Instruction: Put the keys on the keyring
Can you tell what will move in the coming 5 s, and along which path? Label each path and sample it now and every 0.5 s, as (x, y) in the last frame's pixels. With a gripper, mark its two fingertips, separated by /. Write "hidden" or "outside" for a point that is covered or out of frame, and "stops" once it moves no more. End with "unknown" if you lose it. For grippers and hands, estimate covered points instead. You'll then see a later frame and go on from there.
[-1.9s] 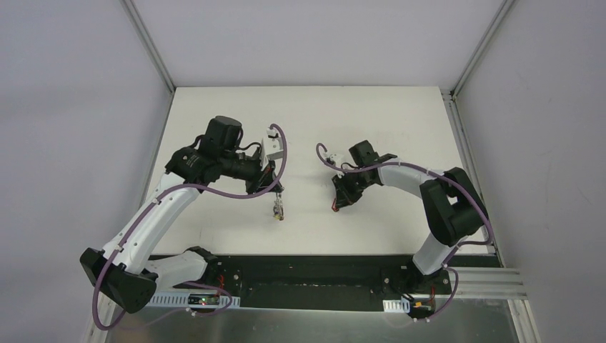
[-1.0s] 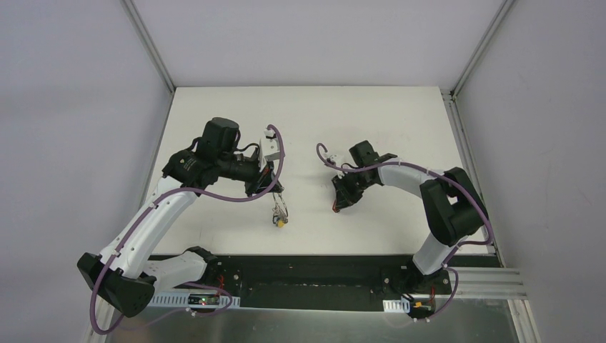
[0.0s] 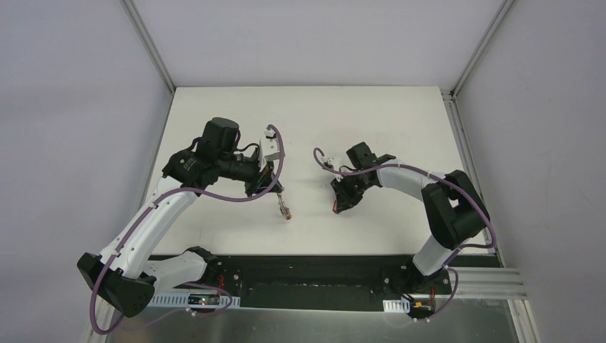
metal keyring with keys: (284, 207) (283, 208) (285, 207) (284, 207) (284, 207) (285, 201) (295, 191) (310, 187) (322, 192) (323, 197) (326, 199)
key with red tag: (335, 206) (335, 206) (335, 206) (335, 208) (335, 209) (332, 189) (327, 175) (329, 176) (331, 183) stops
robot's left gripper: (284, 187)/(284, 188) (284, 187)/(284, 188) (284, 187)/(284, 188) (284, 187)/(284, 188) (284, 187)/(284, 188) (287, 180)/(287, 181) (297, 164)/(298, 165) (313, 159)/(313, 160) (324, 168)/(324, 169) (330, 174)/(330, 174) (331, 175)/(331, 175)
robot's right gripper: (337, 210)/(338, 210) (336, 211)/(337, 211) (337, 211)/(338, 210) (338, 211)/(338, 211) (337, 204)/(337, 204) (334, 185)/(334, 185) (330, 166)/(330, 166) (332, 170)/(332, 170) (335, 180)/(335, 180) stops

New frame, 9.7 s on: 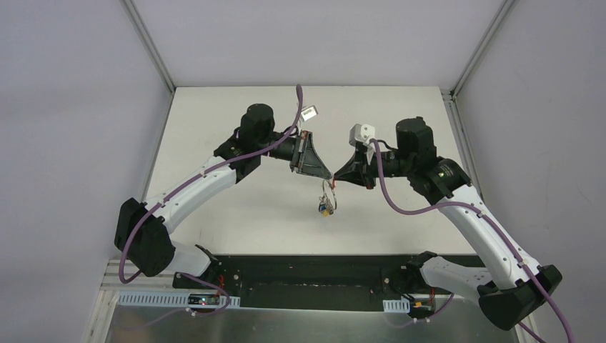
metal keyring with keys: (328, 199) (328, 199) (328, 200) (326, 202) (320, 195) (318, 189) (316, 185) (315, 181) (318, 177) (311, 182) (313, 187)
key with red tag: (332, 183) (333, 181) (333, 181) (331, 185) (320, 179) (317, 171) (312, 165) (306, 171) (307, 185) stops
robot's left gripper: (332, 174)/(332, 174) (333, 173)/(333, 173) (332, 176)/(332, 176) (330, 179)/(330, 179) (321, 174)/(322, 174) (317, 159)/(318, 159) (316, 156)/(317, 156) (303, 153)/(306, 154) (278, 153)/(294, 159) (247, 140)/(274, 149) (240, 140)/(268, 148)
robot's right gripper: (334, 176)/(334, 176) (334, 174)/(334, 174) (335, 172)/(335, 172) (335, 174)/(336, 172) (335, 180)/(338, 164) (327, 184)/(330, 169) (316, 184)/(316, 183) (321, 175)/(321, 175) (326, 168)/(326, 168) (314, 174)/(314, 174) (321, 180)/(321, 180)

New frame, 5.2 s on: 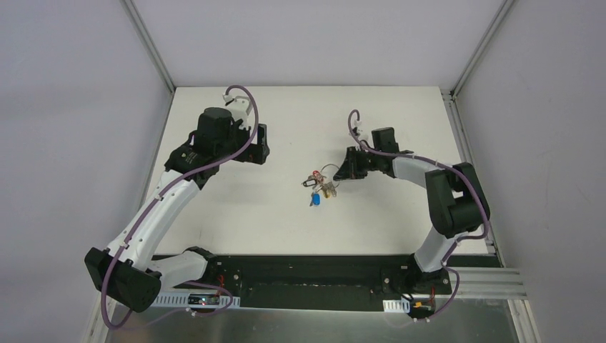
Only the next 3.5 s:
robot's left gripper: (241, 142)/(268, 150) (241, 142)/(269, 150) (229, 142)/(258, 153) (191, 149)/(223, 151) (196, 152)/(227, 157) (200, 156)/(231, 163) (201, 157)/(231, 164) unknown
robot's right gripper: (334, 178)/(334, 178) (356, 177)/(358, 178) (361, 160)/(378, 161) (380, 139)/(404, 135) (381, 146)/(405, 140) (382, 150)/(404, 144) (381, 152)/(404, 145) unknown

